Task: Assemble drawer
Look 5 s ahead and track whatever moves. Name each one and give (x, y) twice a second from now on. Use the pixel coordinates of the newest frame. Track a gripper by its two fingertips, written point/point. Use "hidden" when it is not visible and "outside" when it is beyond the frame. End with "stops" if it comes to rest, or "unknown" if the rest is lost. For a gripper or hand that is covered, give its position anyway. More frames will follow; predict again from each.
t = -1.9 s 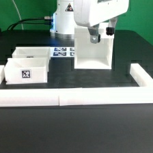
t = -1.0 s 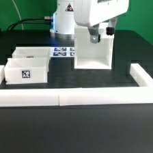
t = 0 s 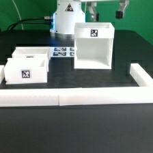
white drawer housing: (94, 46) (94, 46) (94, 46) (94, 46) (94, 46) (94, 46) (95, 46) (94, 47) (96, 51) (99, 57) (103, 63)
gripper: (98, 23)/(117, 20) (93, 17)/(115, 16) (93, 18)/(115, 17) (99, 23)/(120, 23) (101, 31)/(122, 30) (108, 31)/(116, 31) (111, 31)/(112, 31) (111, 31)/(112, 31) (109, 35)/(111, 35) (114, 40)/(115, 40) (121, 45)/(123, 44)

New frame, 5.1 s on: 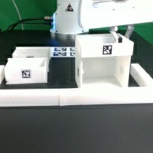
white drawer housing: (103, 62) (102, 61) (101, 59) (105, 59) (109, 58) (114, 59) (118, 59) (123, 62) (125, 64) stops
gripper: (121, 44)/(123, 44) (123, 44)/(125, 44) (126, 42)/(127, 42) (124, 43)/(125, 43) (127, 42)/(129, 42) (130, 44)/(131, 44) (132, 44)/(133, 44) (141, 48)/(142, 48) (142, 50)/(142, 50) (138, 49)/(147, 51) (136, 49)/(149, 51)

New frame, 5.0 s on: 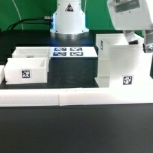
gripper: (136, 49)/(149, 51) (116, 26)/(135, 21) (104, 28)/(128, 22) (80, 32)/(108, 25) (68, 36)/(98, 30) (46, 41)/(74, 36) (45, 43)/(73, 38) (36, 56)/(62, 52) (35, 58)/(60, 55) (34, 62)/(58, 59) (34, 69)/(58, 68)

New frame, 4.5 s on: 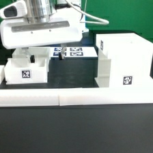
white drawer with knob: (27, 71) (27, 71) (27, 71) (26, 71) (25, 70) (29, 69) (35, 68) (40, 68) (49, 70) (56, 71) (66, 72)
gripper: (34, 62)/(58, 59) (34, 69)/(58, 68) (34, 72)/(57, 70) (37, 72)/(51, 71) (43, 71)/(45, 71) (44, 71)/(45, 71) (50, 64)/(52, 64) (51, 66)/(53, 65) (57, 67)/(58, 67) (56, 68)/(57, 67) (57, 68)/(57, 68)

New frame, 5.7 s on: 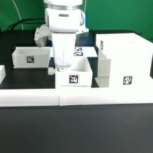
white drawer with knob: (72, 74) (75, 76) (74, 76) (78, 77) (80, 76) (83, 77) (85, 77) (87, 77) (89, 78) (90, 78) (91, 79)
gripper: (62, 69)/(62, 69) (64, 72)/(64, 71) (64, 72)/(64, 71) (67, 74)/(67, 73) (70, 74)/(70, 73) (75, 75)/(75, 74) (74, 75)/(74, 74) (77, 75)/(77, 74) (77, 75)/(77, 74) (79, 75)/(79, 75) (79, 75)/(79, 75)

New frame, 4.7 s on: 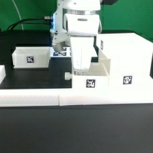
white drawer with knob: (90, 79) (92, 78) (92, 78) (93, 78) (97, 79) (97, 80) stops
gripper: (79, 75)/(78, 75) (80, 75)/(80, 75) (80, 75)/(80, 75) (82, 76)/(81, 75) (85, 76)/(85, 75) (85, 76)/(85, 75) (88, 75)/(87, 68) (77, 66)/(76, 57) (64, 67)/(64, 58) (48, 77)/(47, 67) (56, 83)/(54, 72)

